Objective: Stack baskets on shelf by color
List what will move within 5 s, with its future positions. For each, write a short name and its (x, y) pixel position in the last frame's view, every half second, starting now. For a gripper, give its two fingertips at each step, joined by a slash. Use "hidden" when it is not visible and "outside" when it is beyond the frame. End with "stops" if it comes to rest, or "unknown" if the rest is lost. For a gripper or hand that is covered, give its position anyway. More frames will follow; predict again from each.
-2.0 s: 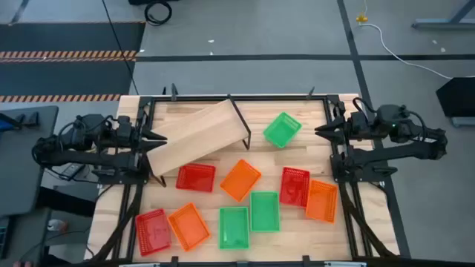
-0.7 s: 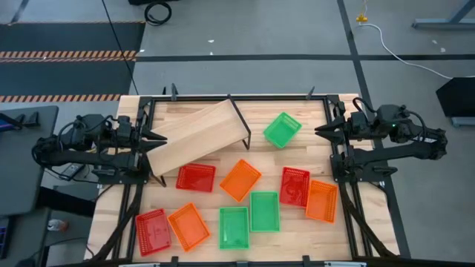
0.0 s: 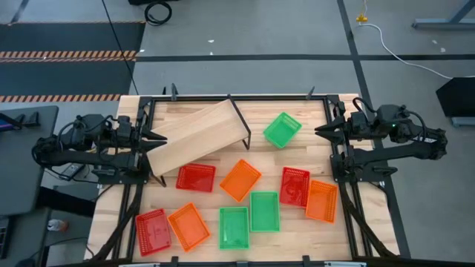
robot's left gripper: (168, 139)/(168, 142) (168, 139)/(168, 142) (168, 139)/(168, 142) (168, 139)/(168, 142) (167, 137)/(167, 140) (179, 134)/(178, 137) (179, 130)/(179, 133) (192, 135)/(192, 139) (201, 134)/(202, 138) (202, 138)/(202, 142) (202, 138)/(202, 142)
robot's right gripper: (314, 133)/(313, 130) (314, 133)/(313, 130) (314, 133)/(313, 130) (317, 129)/(316, 125) (329, 117)/(329, 114) (312, 128)/(311, 125) (288, 129)/(289, 126) (280, 135)/(281, 132) (276, 140)/(278, 135) stops

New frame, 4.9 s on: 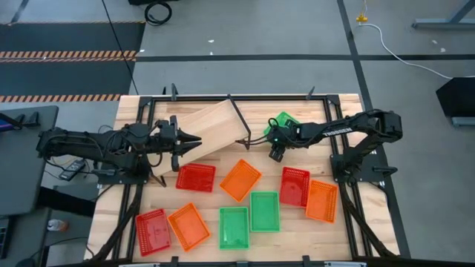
green plastic basket: (282, 129) (282, 125) (266, 98) (236, 117) (228, 120) (226, 124) (225, 123) (222, 125) stops
robot's right gripper: (273, 143)/(277, 137) (275, 134)/(275, 133) (264, 115)/(265, 114) (238, 139)/(238, 138) (234, 138)/(233, 136) (233, 140)/(233, 135) (236, 134)/(235, 129) (234, 126)/(234, 122) (237, 149)/(237, 144) (237, 138)/(236, 130) (233, 142)/(231, 135)

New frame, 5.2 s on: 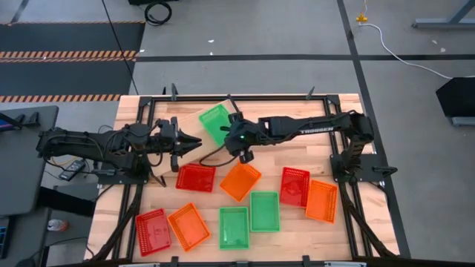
orange plastic basket: (240, 179) (240, 179) (240, 179) (240, 179) (240, 179) (240, 179) (240, 180) (240, 181) (242, 182) (233, 179) (228, 175)
orange plastic basket: (321, 201) (321, 201) (321, 201) (321, 201) (321, 201) (321, 201) (321, 201) (323, 201) (329, 203) stops
robot's left gripper: (202, 140)/(202, 144) (202, 140)/(202, 144) (202, 141)/(202, 144) (202, 141)/(202, 144) (202, 151)/(201, 155) (201, 153)/(201, 157) (200, 158)/(199, 162) (199, 158)/(199, 162) (203, 160)/(203, 164) (197, 181)/(196, 185) (218, 194)/(216, 200)
robot's right gripper: (228, 140)/(226, 135) (229, 139)/(229, 137) (231, 139)/(230, 134) (232, 148)/(230, 140) (242, 180)/(240, 172) (244, 179)/(245, 171) (254, 172)/(256, 165) (255, 173)/(256, 167) (251, 169)/(251, 168) (238, 163)/(238, 162) (238, 159)/(238, 158)

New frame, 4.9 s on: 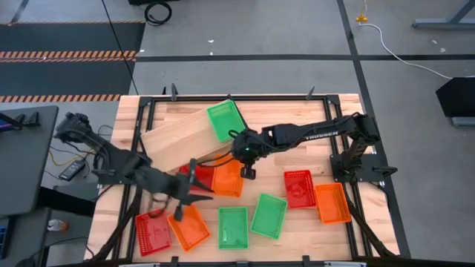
orange plastic basket: (228, 175) (231, 175) (231, 176) (228, 175) (223, 166) (216, 158) (193, 134) stops
robot's left gripper: (215, 192)/(214, 198) (225, 197)/(223, 206) (225, 191)/(223, 200) (222, 192)/(222, 193) (223, 188)/(223, 189) (214, 176)/(214, 177) (194, 152)/(194, 152) (199, 145)/(199, 145) (197, 147)/(198, 150) (197, 145)/(199, 150) (203, 150)/(206, 156)
robot's right gripper: (237, 159)/(237, 158) (239, 159)/(239, 158) (239, 161)/(239, 160) (238, 165)/(238, 162) (242, 163)/(241, 154) (258, 171)/(257, 161) (259, 172)/(258, 162) (259, 175)/(258, 165) (260, 177)/(259, 166) (261, 178)/(259, 168) (260, 174)/(259, 164)

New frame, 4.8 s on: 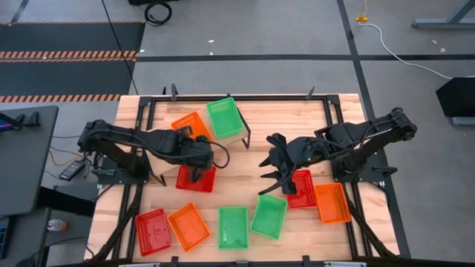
red plastic basket: (196, 177) (196, 177) (196, 177) (196, 177) (196, 177) (196, 177) (196, 177) (201, 179) (210, 182) (209, 191) (213, 195)
robot's left gripper: (197, 150)/(199, 157) (206, 164)/(210, 169) (210, 178)/(215, 183) (218, 180)/(223, 184) (213, 188)/(219, 190) (212, 189)/(217, 191) (209, 188)/(215, 190) (212, 193)/(213, 194) (220, 197)/(220, 198) (212, 211)/(212, 211) (216, 215)/(216, 216)

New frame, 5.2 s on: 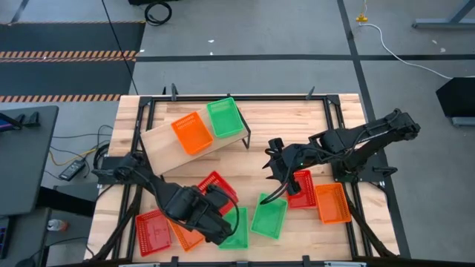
red plastic basket: (216, 194) (215, 188) (217, 186) (212, 181) (197, 179) (183, 177) (173, 167) (168, 158) (164, 153) (161, 148) (161, 148)
robot's left gripper: (216, 214)/(216, 215) (212, 209)/(212, 210) (211, 209)/(212, 210) (205, 203)/(206, 203) (182, 193)/(183, 194) (177, 197)/(177, 198) (169, 186)/(170, 187) (166, 178)/(166, 178) (162, 172)/(163, 173) (159, 169)/(160, 173) (161, 166)/(164, 173)
robot's right gripper: (266, 179)/(263, 169) (266, 179)/(263, 169) (266, 179)/(263, 170) (267, 179)/(263, 170) (266, 179)/(262, 169) (264, 179)/(260, 169) (264, 179)/(260, 169) (260, 177)/(256, 168) (252, 160)/(249, 150) (251, 154)/(249, 144) (251, 152)/(250, 142)

